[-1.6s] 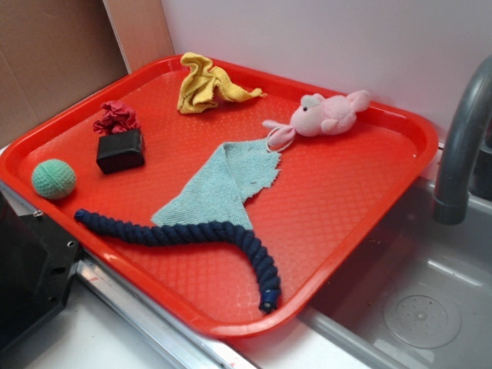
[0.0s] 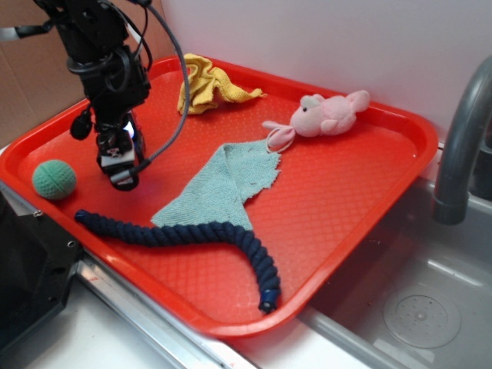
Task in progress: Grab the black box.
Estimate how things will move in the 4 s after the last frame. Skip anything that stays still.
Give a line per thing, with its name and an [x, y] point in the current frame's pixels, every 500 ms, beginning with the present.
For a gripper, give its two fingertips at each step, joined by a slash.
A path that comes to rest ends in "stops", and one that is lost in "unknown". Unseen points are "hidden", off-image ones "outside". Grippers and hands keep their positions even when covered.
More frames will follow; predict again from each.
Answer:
black box: [121, 151] [120, 138] [115, 128] [113, 130] [114, 132] [114, 132] [113, 132] [111, 130] [103, 124]
robot's right gripper: [132, 143]/[137, 178] [119, 134]/[125, 171] [101, 127]/[109, 151] [88, 89]/[95, 102] [107, 24]/[113, 35] [82, 77]/[96, 99] [109, 116]/[124, 142] [118, 127]/[133, 154] [109, 123]/[122, 140]

